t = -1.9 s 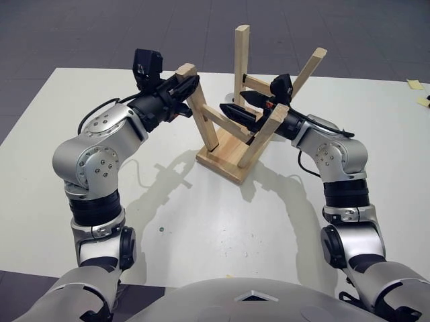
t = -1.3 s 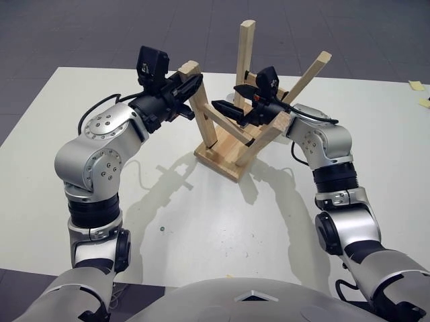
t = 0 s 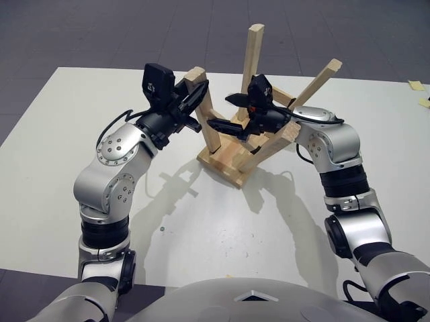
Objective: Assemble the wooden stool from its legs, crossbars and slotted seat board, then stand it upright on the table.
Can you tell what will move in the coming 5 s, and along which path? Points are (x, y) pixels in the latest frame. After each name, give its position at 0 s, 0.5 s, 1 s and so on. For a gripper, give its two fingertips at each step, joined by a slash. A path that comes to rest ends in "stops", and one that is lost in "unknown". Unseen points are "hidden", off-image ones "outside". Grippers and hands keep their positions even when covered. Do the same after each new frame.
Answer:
wooden stool assembly: (258, 119) (255, 115) (253, 112) (251, 113) (250, 113) (249, 115) (249, 118) (248, 121) (243, 120) (241, 121) (239, 119)
wooden stool leg: (205, 111) (201, 104) (198, 96) (199, 102) (199, 109) (199, 113) (198, 114) (196, 115) (192, 121) (189, 123) (186, 119)
left gripper: (192, 76)/(208, 80) (189, 69)/(206, 73) (187, 61)/(206, 63) (186, 67)/(203, 69) (184, 73)/(200, 75) (183, 77)/(198, 79) (182, 76)/(198, 78) (180, 77)/(196, 79) (172, 85)/(189, 85) (168, 87)/(185, 88) (167, 83)/(184, 83)
right gripper: (225, 99)/(207, 121) (230, 96)/(212, 118) (232, 93)/(213, 112) (245, 95)/(227, 117) (258, 98)/(241, 122) (264, 101)/(250, 124) (262, 104)/(250, 123) (259, 107)/(250, 122) (258, 108)/(248, 123) (256, 111)/(246, 126) (255, 114)/(246, 130)

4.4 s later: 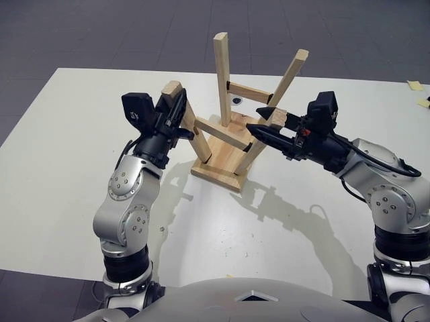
wooden stool assembly: (241, 121) (239, 120) (237, 118) (237, 118) (238, 116) (231, 110) (232, 108) (251, 115) (252, 118) (254, 122) (255, 123)
wooden stool leg: (190, 124) (187, 120) (183, 115) (182, 113) (186, 117) (182, 113) (184, 113) (200, 112) (199, 114) stops
left gripper: (169, 88)/(185, 89) (167, 84)/(184, 84) (166, 80)/(184, 80) (165, 78)/(183, 78) (166, 78)/(182, 79) (160, 75)/(176, 76) (163, 76)/(179, 76) (184, 74)/(200, 76) (182, 75)/(198, 78) (180, 75)/(196, 79) (178, 71)/(195, 74)
right gripper: (256, 110)/(246, 125) (255, 114)/(246, 129) (255, 117)/(245, 133) (254, 118)/(245, 134) (257, 116)/(246, 132) (259, 137)/(247, 155) (257, 155)/(243, 178) (247, 151)/(232, 174) (249, 152)/(233, 175) (251, 152)/(235, 175) (255, 156)/(238, 179)

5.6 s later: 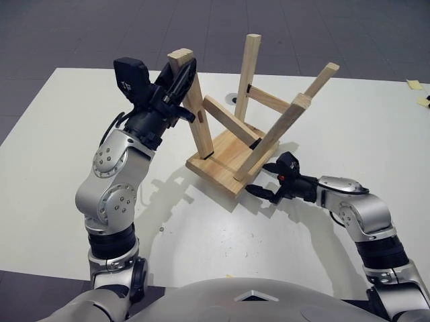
wooden stool assembly: (255, 123) (241, 117) (238, 117) (236, 113) (235, 115) (233, 116) (233, 118) (234, 120) (236, 121) stops
wooden stool leg: (194, 106) (187, 111) (183, 111) (184, 109) (178, 110) (172, 112) (169, 113) (173, 110) (177, 108) (174, 110) (173, 110)
left gripper: (176, 58)/(196, 58) (168, 66)/(185, 66) (161, 65)/(179, 65) (163, 62)/(181, 62) (153, 65)/(171, 65) (144, 68)/(162, 68) (141, 69)/(160, 69) (150, 66)/(170, 68) (159, 63)/(179, 67) stops
right gripper: (262, 166)/(245, 187) (260, 162)/(243, 183) (260, 162)/(243, 183) (260, 162)/(243, 184) (255, 148)/(238, 173) (250, 133)/(233, 162) (246, 123)/(231, 152) (245, 121)/(233, 144) (245, 119)/(235, 135) (262, 112)/(254, 134) (268, 111)/(259, 133)

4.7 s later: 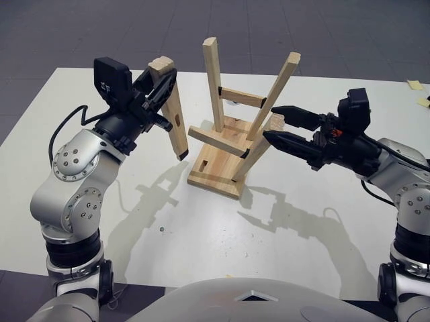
wooden stool leg: (173, 111) (174, 109) (175, 108) (182, 109) (184, 111) (187, 111) (188, 114) (187, 118) (188, 120) (187, 124) (187, 126)
left gripper: (156, 65)/(176, 68) (158, 64)/(178, 67) (159, 62)/(179, 66) (168, 65)/(187, 69) (173, 69)/(192, 73) (179, 70)/(197, 74) (172, 74)/(189, 76) (163, 78)/(179, 78) (166, 81)/(182, 81) (165, 90)/(182, 90) (165, 93)/(181, 94)
right gripper: (271, 109)/(263, 134) (265, 112)/(256, 133) (260, 114)/(250, 133) (257, 115)/(246, 133) (255, 115)/(245, 133) (256, 114)/(245, 132) (256, 113)/(245, 131) (255, 114)/(245, 131) (255, 115)/(245, 132) (254, 119)/(245, 137) (252, 121)/(242, 139)

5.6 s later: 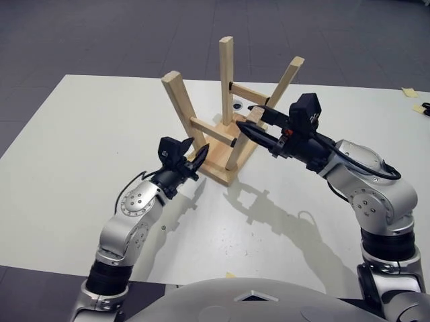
wooden stool assembly: (235, 118) (239, 110) (237, 110) (236, 110) (234, 110) (231, 109) (229, 109) (224, 112) (218, 117) stops
wooden stool leg: (188, 114) (191, 105) (190, 105) (192, 108) (193, 111) (192, 112) (191, 113) (183, 108) (169, 99) stops
left gripper: (193, 138)/(209, 144) (179, 76)/(211, 82) (182, 13)/(217, 14) (179, 0)/(216, 0) (178, 4)/(215, 2) (182, 15)/(217, 7) (163, 8)/(200, 4) (132, 0)/(169, 0) (102, 0)/(138, 0) (103, 99)/(128, 112) (177, 130)/(196, 156)
right gripper: (248, 107)/(236, 122) (261, 93)/(239, 112) (281, 44)/(252, 61) (285, 40)/(254, 55) (285, 35)/(253, 45) (285, 10)/(252, 13) (275, 27)/(242, 36) (259, 75)/(231, 94) (245, 124)/(224, 151) (289, 150)/(272, 170) (275, 129)/(263, 155)

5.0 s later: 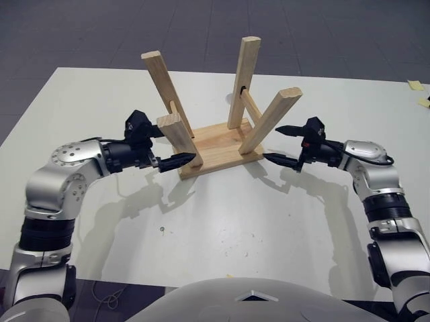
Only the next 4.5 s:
wooden stool assembly: (217, 117) (221, 121) (224, 125) (228, 129) (229, 132) (230, 134) (233, 134) (239, 132) (244, 131) (244, 99)
wooden stool leg: (171, 96) (185, 92) (188, 96) (190, 101) (193, 103) (196, 103) (198, 101) (201, 98) (204, 95) (206, 80)
left gripper: (177, 130)/(196, 156) (177, 134)/(193, 160) (184, 141)/(195, 162) (190, 149)/(196, 164) (181, 141)/(189, 157) (163, 124)/(177, 144) (162, 121)/(177, 142) (174, 129)/(184, 147) (185, 137)/(192, 152) (190, 92)/(194, 85)
right gripper: (275, 129)/(263, 155) (256, 155)/(245, 184) (258, 156)/(248, 178) (260, 157)/(251, 172) (275, 151)/(264, 166) (298, 140)/(282, 160) (302, 140)/(287, 160) (294, 148)/(282, 164) (285, 155)/(277, 168) (294, 105)/(294, 98)

